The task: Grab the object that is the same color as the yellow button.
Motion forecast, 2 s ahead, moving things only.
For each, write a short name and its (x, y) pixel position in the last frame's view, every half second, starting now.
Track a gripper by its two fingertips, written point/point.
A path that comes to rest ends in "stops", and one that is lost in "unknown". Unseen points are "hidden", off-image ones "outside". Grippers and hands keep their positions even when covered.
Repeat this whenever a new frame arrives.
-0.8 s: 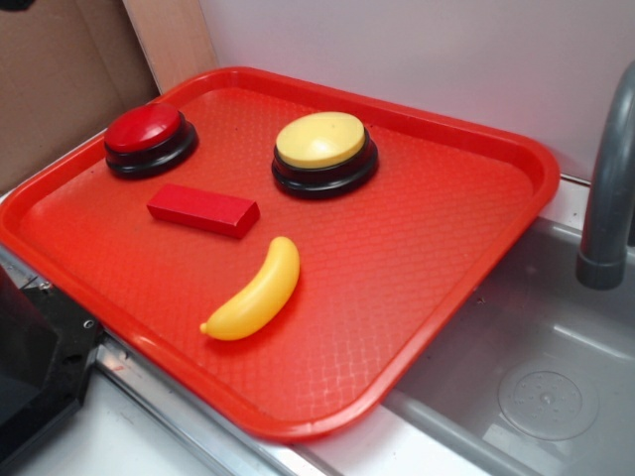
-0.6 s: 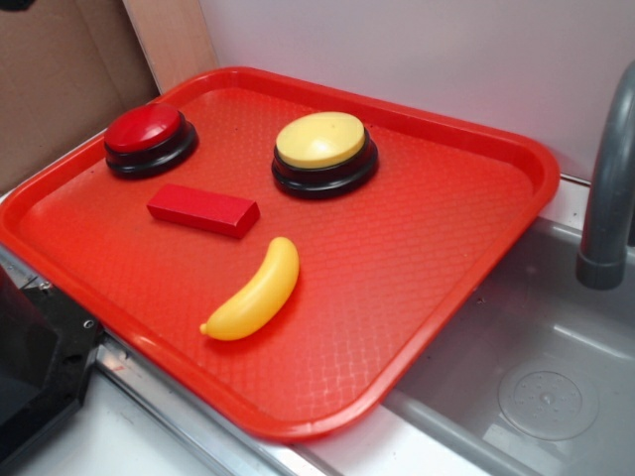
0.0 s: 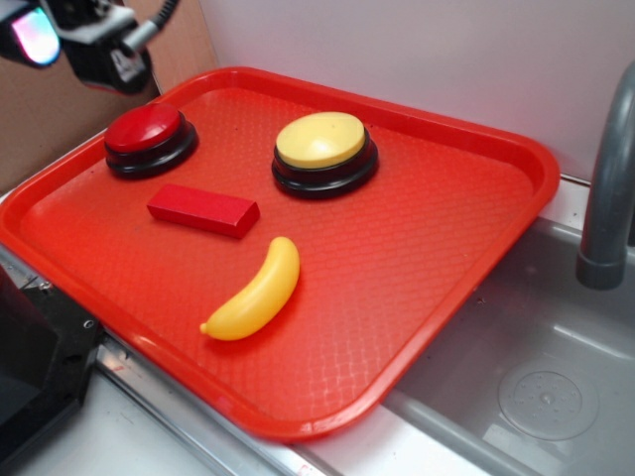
yellow toy banana: (258, 295) (258, 295) (258, 295) (239, 274) (183, 126)
robot's right gripper: (61, 60)/(135, 78) (190, 214)/(271, 239) (236, 288)/(313, 312) (239, 290)/(289, 306) (185, 123)/(234, 136)

